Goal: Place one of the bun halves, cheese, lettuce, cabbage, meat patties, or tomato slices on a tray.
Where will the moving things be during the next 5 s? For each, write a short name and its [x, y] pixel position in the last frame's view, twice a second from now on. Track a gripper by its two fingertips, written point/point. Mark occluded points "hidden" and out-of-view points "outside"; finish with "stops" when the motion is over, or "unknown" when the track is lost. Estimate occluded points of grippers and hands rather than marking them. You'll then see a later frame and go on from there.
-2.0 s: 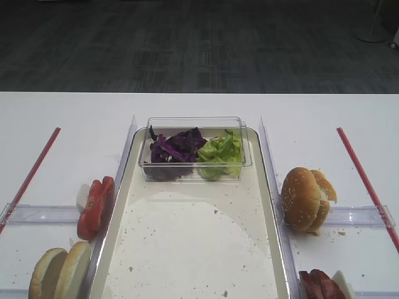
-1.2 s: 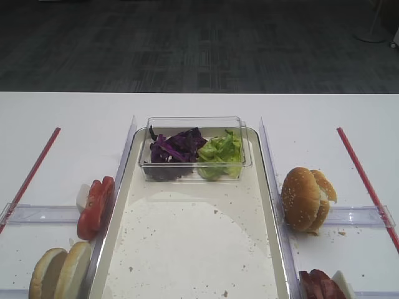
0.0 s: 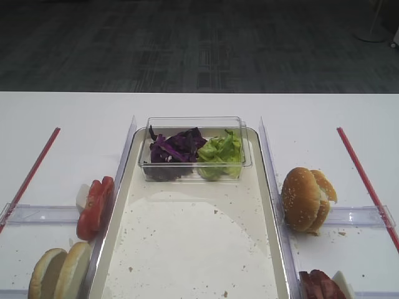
plain bun half: [72, 275] [72, 275] [72, 275] [72, 275] [72, 275] [72, 275] [72, 275] [72, 275] [73, 277] [71, 276] [76, 258]
black robot gripper: outside outside outside [76, 267]/[34, 256] [103, 280]/[59, 266] [109, 287]/[65, 271] [105, 289]/[62, 274] [101, 291]/[60, 277] [88, 287]/[64, 279] [81, 282]/[64, 277] [86, 257]/[69, 251]

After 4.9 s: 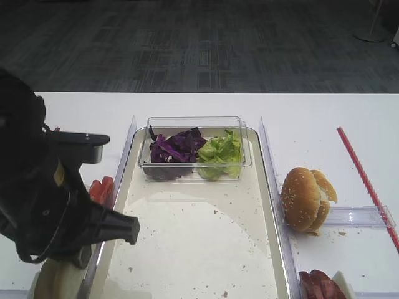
plain bun half: [72, 268] [90, 226] [137, 211] [160, 214] [183, 216] [206, 219] [206, 220] [205, 225] [203, 228] stops
black robot gripper: [83, 268]/[66, 262] [97, 222]/[78, 215] [141, 208]/[122, 203] [164, 211]/[145, 207] [187, 214]/[167, 210] [209, 216]/[189, 213] [206, 220]/[187, 217] [207, 217]/[178, 223] [209, 207]/[172, 217] [210, 196]/[171, 206] [211, 179]/[171, 189]

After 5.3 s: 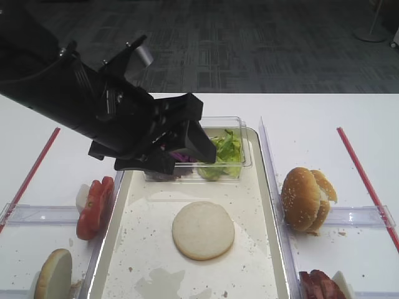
black robot gripper: [213, 162]/[172, 174] [164, 191]/[121, 189] [120, 204]/[75, 194] [68, 194]/[41, 185] [16, 184]/[8, 177] outside outside outside outside outside outside

